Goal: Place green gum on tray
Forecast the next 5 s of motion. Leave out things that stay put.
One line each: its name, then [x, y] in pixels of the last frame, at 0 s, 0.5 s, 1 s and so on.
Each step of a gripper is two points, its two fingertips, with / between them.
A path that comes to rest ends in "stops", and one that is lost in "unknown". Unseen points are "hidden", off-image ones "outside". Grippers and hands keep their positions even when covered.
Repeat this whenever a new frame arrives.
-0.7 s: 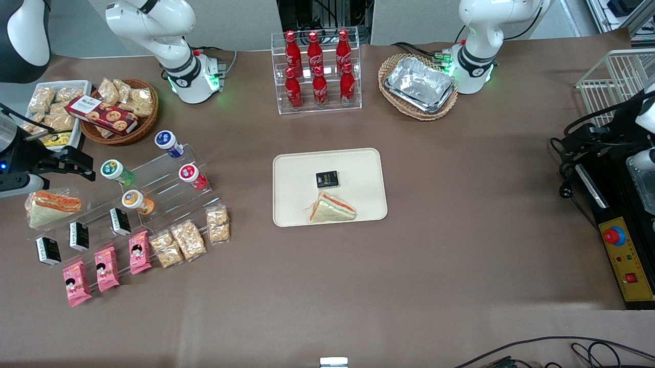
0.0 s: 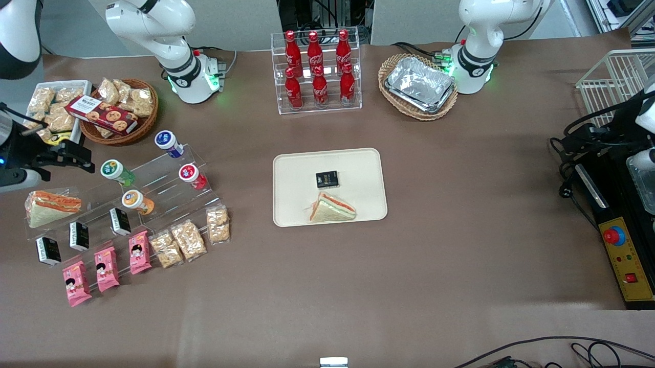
green gum bottle with white lid: [118, 173] [118, 173] [118, 173] [118, 173] [118, 173] [118, 173] [118, 173] [118, 173] [119, 143] [135, 110] [230, 121]
gripper: [54, 177]/[94, 169] [29, 154]/[68, 143] [45, 119]/[81, 110] [71, 137]/[103, 128] [97, 169]/[126, 161] [105, 171]/[133, 164] [106, 175]/[133, 168] [112, 176]/[129, 171] [91, 156]/[110, 152] [117, 106]/[141, 103] [228, 114]/[249, 113]

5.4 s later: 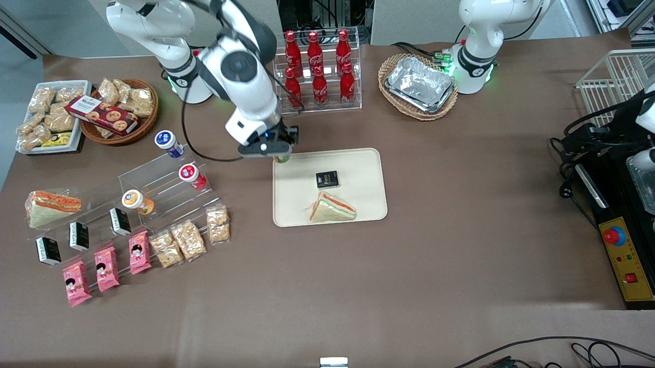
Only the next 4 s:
green gum bottle with white lid: [281, 152] [290, 167] stops
gripper: [271, 147]/[289, 146] [280, 166]/[297, 165] [288, 168]/[303, 167] [287, 169]/[302, 168] [283, 170]/[304, 169] [264, 168]/[291, 167] [203, 147]/[239, 145] [85, 162]/[124, 154] [56, 174]/[95, 168]

